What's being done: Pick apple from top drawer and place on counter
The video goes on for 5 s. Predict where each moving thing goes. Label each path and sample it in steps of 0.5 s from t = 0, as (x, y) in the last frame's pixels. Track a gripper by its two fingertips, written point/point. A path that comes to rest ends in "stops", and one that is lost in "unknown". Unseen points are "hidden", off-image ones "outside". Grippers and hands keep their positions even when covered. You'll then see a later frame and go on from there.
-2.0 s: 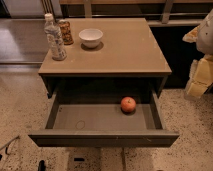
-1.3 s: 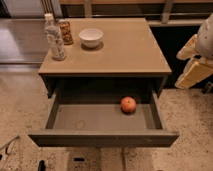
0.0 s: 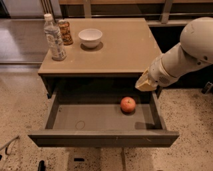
robot gripper: (137, 84)/(136, 87) (140, 90)/(139, 94) (141, 97)/(140, 101) (140, 100)/(139, 103) (140, 98)/(136, 110) (143, 92)/(133, 115) (141, 92)/(130, 116) (138, 94)/(127, 116) (134, 97)/(124, 116) (129, 97)/(121, 113) (127, 97)/(119, 112)

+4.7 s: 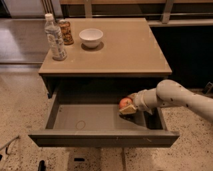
red apple: (126, 105) (126, 105) (126, 104) (125, 100) (125, 92) (125, 84) (125, 72) (123, 60) (119, 54) (118, 55) (118, 56)
robot gripper: (127, 97)/(119, 112) (126, 97)/(119, 112) (125, 96)/(118, 110) (123, 92)/(118, 106) (123, 84)/(118, 99) (123, 76)/(118, 92) (123, 62)/(117, 80) (121, 51)/(116, 68) (118, 45)/(112, 60) (117, 46)/(111, 60) (117, 47)/(110, 61)

